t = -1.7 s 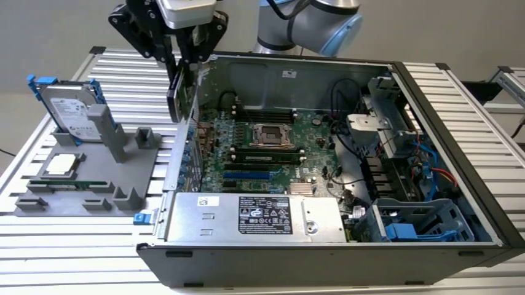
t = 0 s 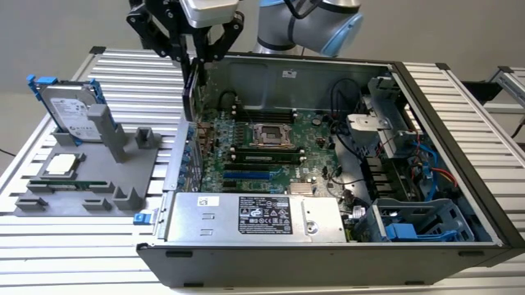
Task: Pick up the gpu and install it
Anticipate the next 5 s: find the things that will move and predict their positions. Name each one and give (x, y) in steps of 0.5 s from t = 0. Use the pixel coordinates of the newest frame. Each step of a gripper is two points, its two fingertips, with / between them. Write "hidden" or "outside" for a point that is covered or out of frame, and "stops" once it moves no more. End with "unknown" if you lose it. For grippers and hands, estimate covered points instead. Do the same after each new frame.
graphics card with black cooler: (195, 77) (199, 77) (203, 76) (208, 75) (212, 75) (216, 75) (221, 75) (227, 75) (232, 74) (237, 74) (242, 74)
gripper: (197, 82)/(197, 82) (201, 82)/(201, 82) (206, 82)/(206, 82) (209, 82)/(209, 82) (213, 82)/(213, 82) (217, 82)/(217, 82) (223, 82)/(223, 82) (228, 82)/(228, 82) (233, 82)/(233, 82) (238, 82)/(238, 82) (243, 82)/(243, 82)

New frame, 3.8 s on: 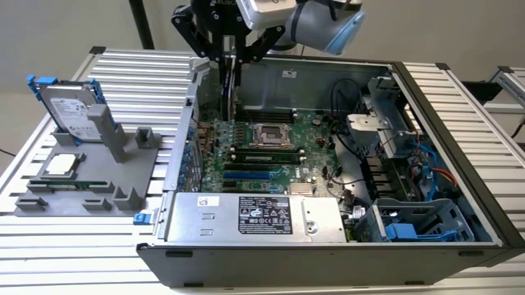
graphics card with black cooler: (230, 75) (235, 74) (240, 74) (246, 74) (251, 74) (256, 74) (260, 74) (265, 74) (269, 74) (273, 74) (275, 74)
gripper: (231, 82)/(231, 82) (236, 82)/(236, 82) (241, 82)/(241, 82) (246, 82)/(246, 82) (251, 82)/(251, 82) (256, 82)/(256, 82) (260, 82)/(260, 82) (264, 82)/(264, 82) (268, 81)/(268, 81) (272, 81)/(272, 81) (274, 81)/(274, 81)

